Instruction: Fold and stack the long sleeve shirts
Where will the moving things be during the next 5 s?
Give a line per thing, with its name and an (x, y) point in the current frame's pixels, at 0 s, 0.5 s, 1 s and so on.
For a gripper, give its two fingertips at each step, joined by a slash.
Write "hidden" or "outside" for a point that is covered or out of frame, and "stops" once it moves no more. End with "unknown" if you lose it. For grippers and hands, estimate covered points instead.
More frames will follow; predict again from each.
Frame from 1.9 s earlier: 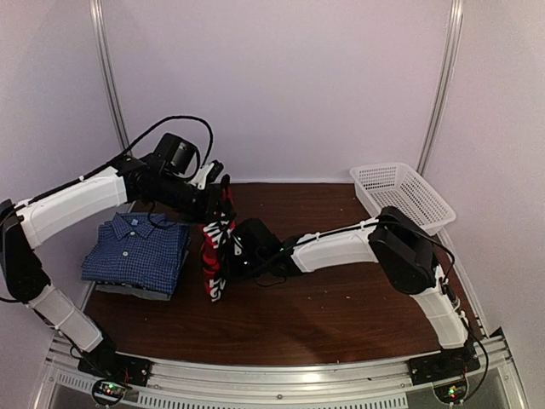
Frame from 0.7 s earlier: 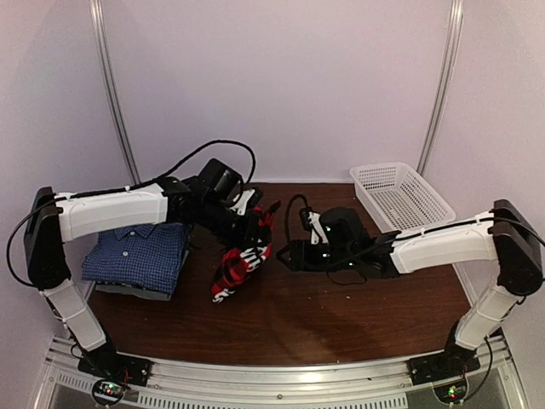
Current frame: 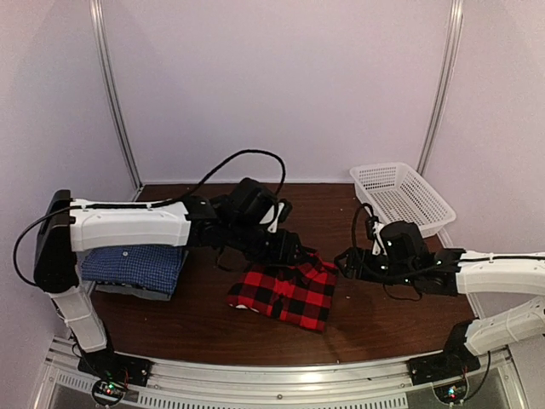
red and black plaid shirt: (284, 285) (284, 285) (284, 285) (284, 283) (302, 286) (303, 286) (303, 286) (303, 286) (303, 286) (303, 286) (321, 292)
robot's left gripper: (284, 257)/(304, 257) (228, 263)/(247, 260) (241, 275)/(257, 274) (257, 270)/(258, 270) (257, 275)/(268, 275) (252, 267)/(259, 266) (263, 274)/(266, 274) (258, 282)/(261, 282) (250, 273)/(254, 273) (242, 275)/(246, 275) (242, 276)/(246, 276)
robot's right gripper: (335, 261)/(357, 265) (325, 287)/(344, 288) (316, 284)/(333, 285) (319, 280)/(321, 280) (338, 278)/(342, 278) (342, 263)/(357, 262) (329, 263)/(344, 262) (337, 272)/(348, 272) (326, 268)/(342, 266) (297, 301)/(314, 295) (308, 306)/(327, 300)

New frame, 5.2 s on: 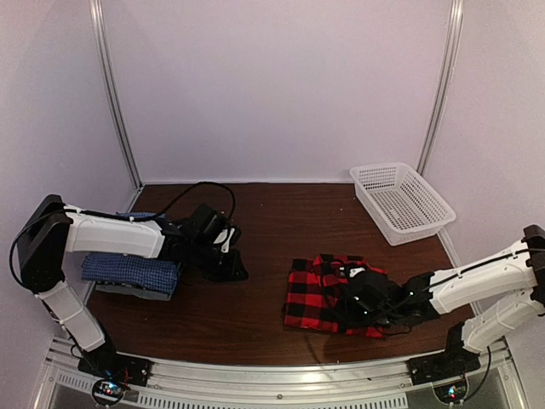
red and black plaid shirt: (336, 297) (349, 302) stops
stack of folded shirts with blue checked shirt: (138, 255) (138, 255) (138, 255) (138, 255) (138, 255) (138, 255) (138, 255) (138, 255) (160, 252) (201, 246) (232, 241)
robot's left gripper: (243, 277)/(247, 277) (244, 278)/(249, 278) (237, 268)/(241, 267) (189, 251)/(198, 249) (198, 261)/(209, 263) (197, 256)/(207, 260) (182, 255)/(190, 260) (181, 258)/(181, 258) (193, 252)/(193, 252) (260, 250)/(260, 250) (286, 240)/(286, 240)
robot's right gripper: (334, 313)/(353, 309) (347, 304)/(370, 301) (289, 305)/(310, 302) (249, 294)/(270, 292) (263, 286)/(284, 285) (296, 258)/(317, 259) (315, 257)/(334, 259) (315, 259)/(335, 262) (316, 261)/(336, 263) (328, 261)/(349, 259) (334, 269)/(355, 266)

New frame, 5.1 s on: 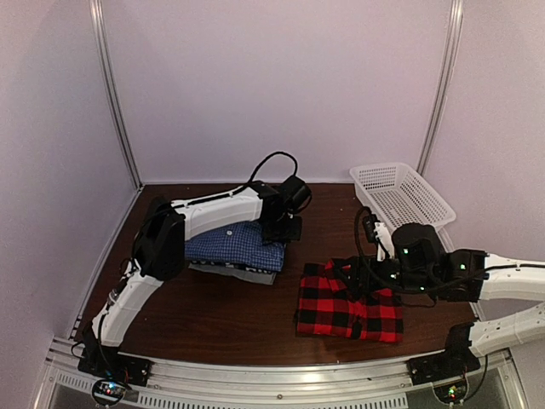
robot's left gripper: (288, 239)/(288, 239) (306, 218)/(318, 218) (283, 197)/(288, 196) (293, 220)/(297, 220) (300, 214)/(309, 213) (304, 281)/(316, 284) (291, 295)/(306, 297) (294, 299)/(309, 301) (300, 301)/(312, 302) (312, 301)/(314, 301) (323, 295)/(324, 295)
robot's right gripper: (334, 269)/(356, 266) (336, 270)/(360, 269) (338, 272)/(363, 272) (341, 270)/(367, 271) (362, 270)/(389, 275) (380, 283)/(406, 292) (378, 293)/(406, 303) (375, 297)/(401, 305) (369, 296)/(391, 302) (379, 299)/(384, 301) (384, 293)/(385, 293)

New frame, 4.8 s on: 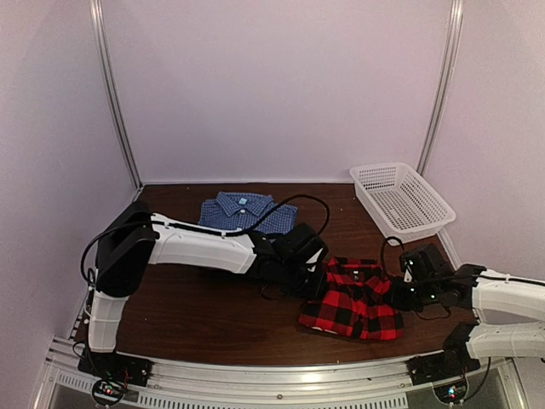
red and black plaid shirt: (353, 300) (360, 281) (339, 244) (279, 206) (245, 207) (244, 222) stops
robot's left gripper: (322, 296)/(323, 296) (330, 282)/(332, 283) (317, 238)/(318, 238) (242, 193)/(243, 193) (208, 196)/(209, 196) (204, 220)/(205, 220) (189, 219)/(200, 218) (179, 200)/(190, 199) (191, 258)/(203, 257) (215, 294)/(231, 293) (230, 283)/(248, 284)
robot's right gripper: (382, 298)/(384, 299) (384, 273)/(386, 274) (373, 237)/(375, 238) (303, 193)/(305, 194) (274, 198)/(276, 199) (280, 220)/(284, 221) (286, 217)/(299, 220) (264, 223)/(277, 223) (267, 250)/(280, 250) (279, 227)/(302, 228) (307, 222)/(334, 224)

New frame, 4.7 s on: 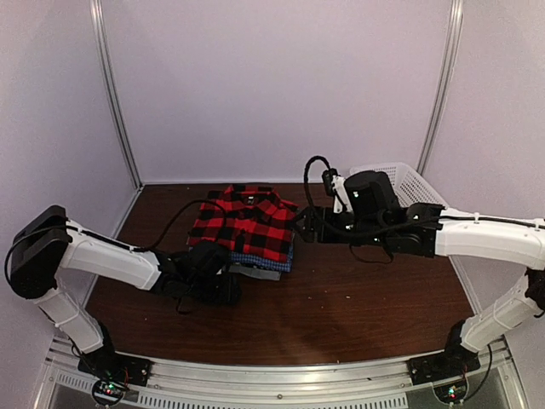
red and black plaid shirt: (244, 223) (245, 221) (246, 219) (247, 217) (246, 200) (245, 189) (244, 182) (243, 175) stops
stack of folded shirts with blue checked shirt: (243, 238) (244, 237) (245, 236) (246, 235) (245, 218) (244, 207) (242, 201) (241, 194) stops
robot's left gripper: (223, 291)/(240, 292) (235, 281)/(250, 281) (234, 291)/(251, 294) (243, 276)/(261, 279) (245, 254)/(262, 256) (243, 231)/(258, 231) (243, 227)/(256, 227) (226, 214)/(239, 213) (208, 195)/(226, 193) (183, 199)/(204, 198) (171, 202)/(193, 205)
robot's right gripper: (292, 223)/(319, 224) (309, 222)/(337, 224) (311, 227)/(338, 229) (312, 233)/(340, 235) (313, 235)/(341, 236) (317, 234)/(345, 236) (319, 233)/(347, 235) (318, 233)/(346, 235) (318, 233)/(348, 234) (331, 217)/(363, 221) (345, 210)/(377, 215)

